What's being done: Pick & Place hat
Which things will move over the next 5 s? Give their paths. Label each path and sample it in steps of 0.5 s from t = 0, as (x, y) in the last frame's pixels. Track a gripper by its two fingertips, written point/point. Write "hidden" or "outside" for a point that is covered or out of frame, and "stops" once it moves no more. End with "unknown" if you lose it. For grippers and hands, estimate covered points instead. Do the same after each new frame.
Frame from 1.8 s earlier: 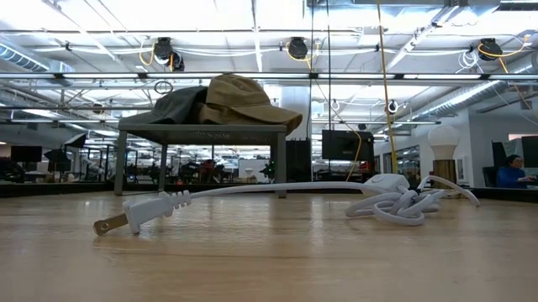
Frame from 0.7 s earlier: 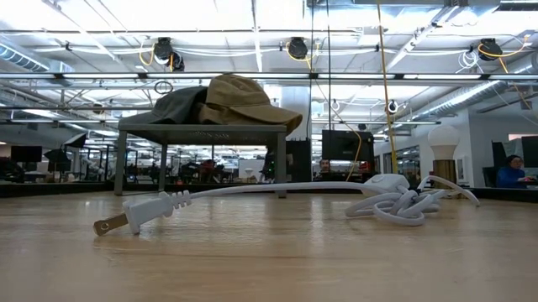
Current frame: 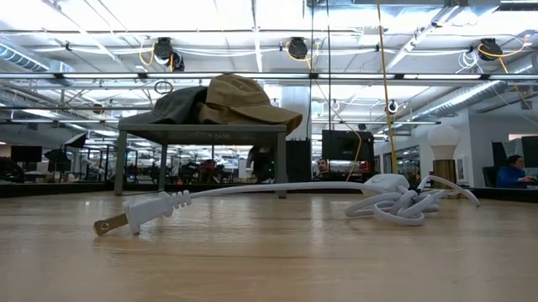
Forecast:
dark gray cap: hidden hidden hidden hidden hidden hidden (183, 23) (177, 45) (165, 82) (168, 94) (170, 99)
robot's left gripper: outside outside outside outside outside outside outside (160, 4)/(161, 3) (168, 44)/(170, 44) (190, 63)/(191, 62) (203, 80)/(206, 80)

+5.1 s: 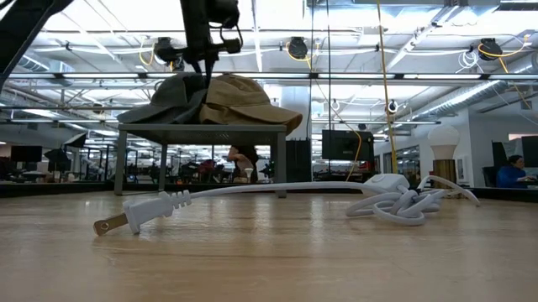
robot's left gripper: (205, 85)/(207, 85) (205, 93)/(214, 92) (194, 64)/(216, 55) outside outside (115, 19)/outside (121, 52)/(115, 32) (124, 58)/(106, 36) (111, 60)/(65, 28) (111, 60)/(61, 31) (122, 68)/(84, 43)
robot's right gripper: outside outside outside outside outside/(346, 2) (378, 55)/(376, 64) (412, 88)/(405, 96) (416, 92)/(407, 98) (419, 88)/(411, 95) (419, 85)/(414, 91) (433, 85)/(427, 92)

